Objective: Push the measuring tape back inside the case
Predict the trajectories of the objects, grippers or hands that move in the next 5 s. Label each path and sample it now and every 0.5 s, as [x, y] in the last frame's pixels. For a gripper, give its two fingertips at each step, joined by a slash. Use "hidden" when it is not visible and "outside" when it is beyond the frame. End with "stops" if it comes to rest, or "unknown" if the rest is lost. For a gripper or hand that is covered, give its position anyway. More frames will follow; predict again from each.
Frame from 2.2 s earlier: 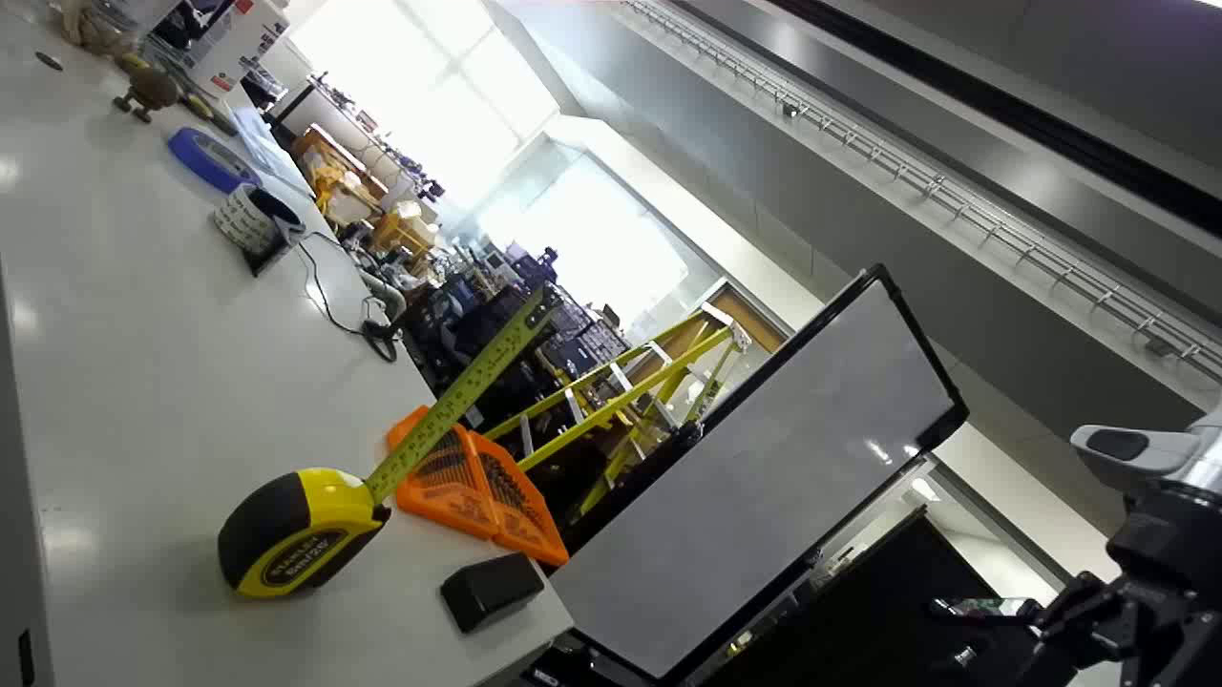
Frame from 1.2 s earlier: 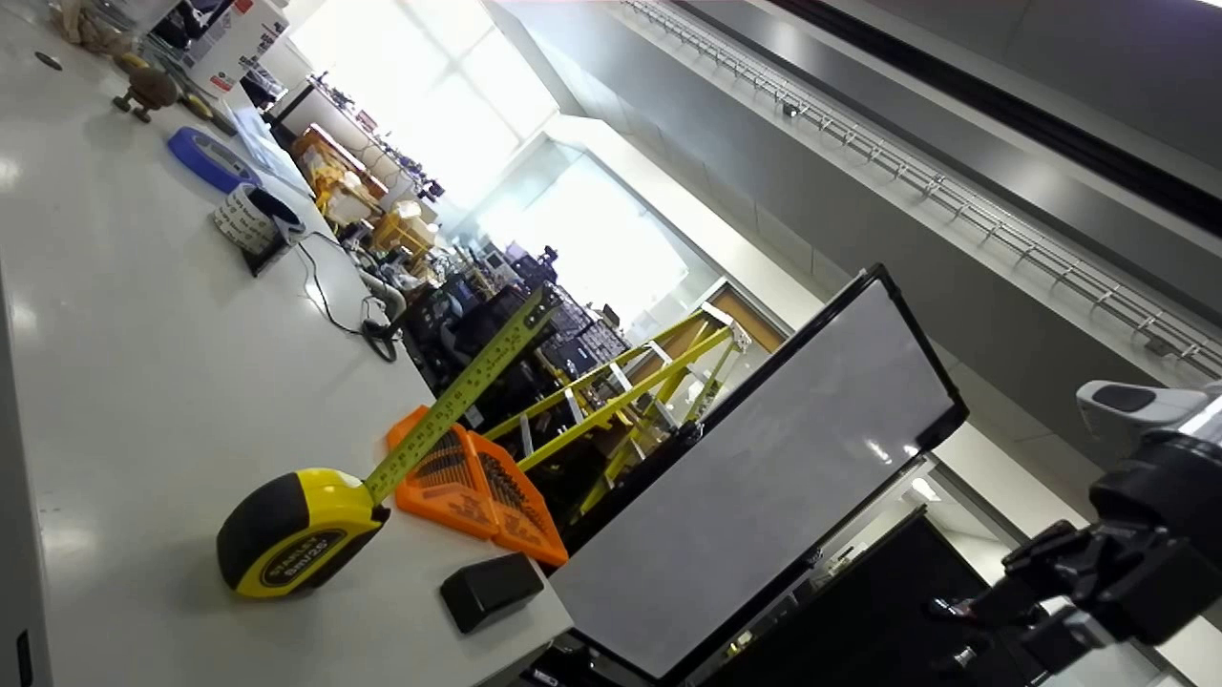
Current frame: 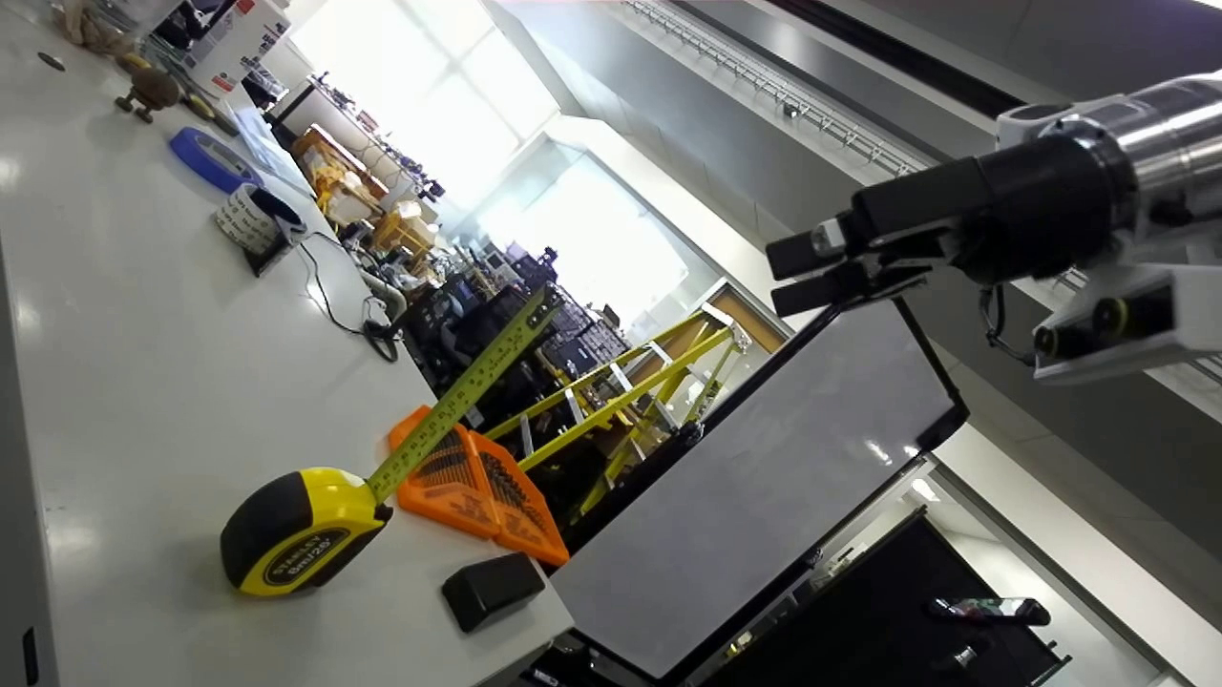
gripper: [773, 299]/[771, 262] [699, 261]/[680, 219] [697, 258]/[678, 217] [676, 249]/[667, 235] [637, 262]/[637, 262] [599, 250]/[599, 250] [585, 246]/[584, 246] [573, 258]/[573, 258] [571, 265]/[570, 265] [562, 278]/[561, 278] [555, 285]/[555, 285]

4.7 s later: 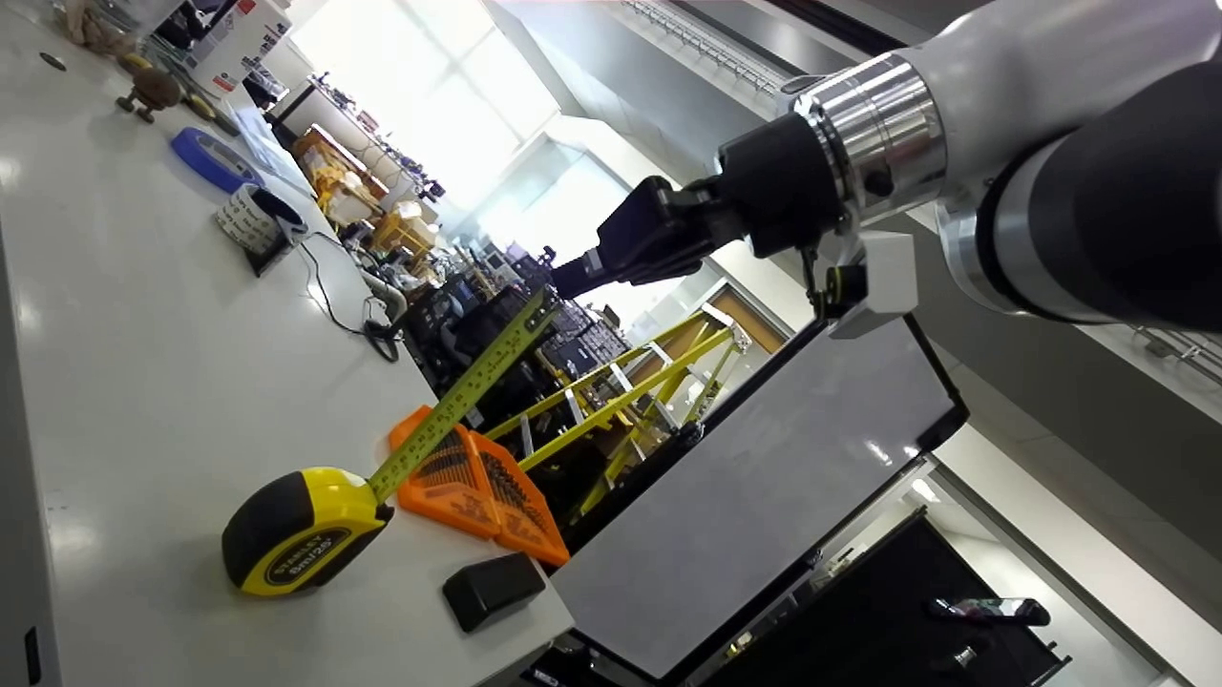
yellow and black tape measure: [348, 494] [345, 497] [330, 511] [319, 521] [319, 521] [319, 521] [319, 521] [316, 521] stops
gripper: [558, 283]/[557, 283] [552, 289]/[552, 289] [532, 312]/[532, 312] [518, 330]/[517, 330] [500, 369]/[500, 369] [466, 410]/[465, 410] [450, 427]/[449, 427] [443, 426]/[442, 426] [428, 460]/[427, 460] [418, 474]/[417, 474] [416, 466]/[415, 466]

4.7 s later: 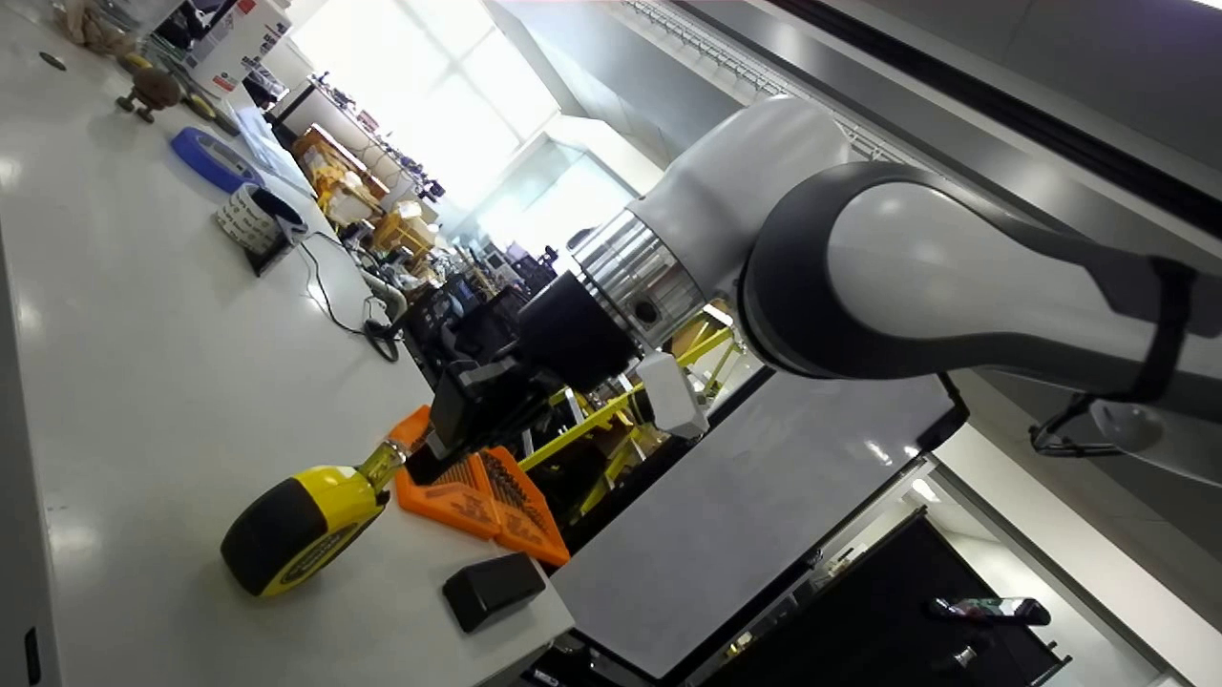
gripper: [414, 474]/[413, 474] [418, 470]/[417, 470] [404, 488]/[404, 488] [424, 470]/[423, 470] [447, 413]/[446, 413] [429, 428]/[428, 428] [411, 443]/[410, 443] [403, 456]/[402, 456] [400, 462]/[399, 462] [382, 488]/[382, 488] [408, 405]/[407, 405]

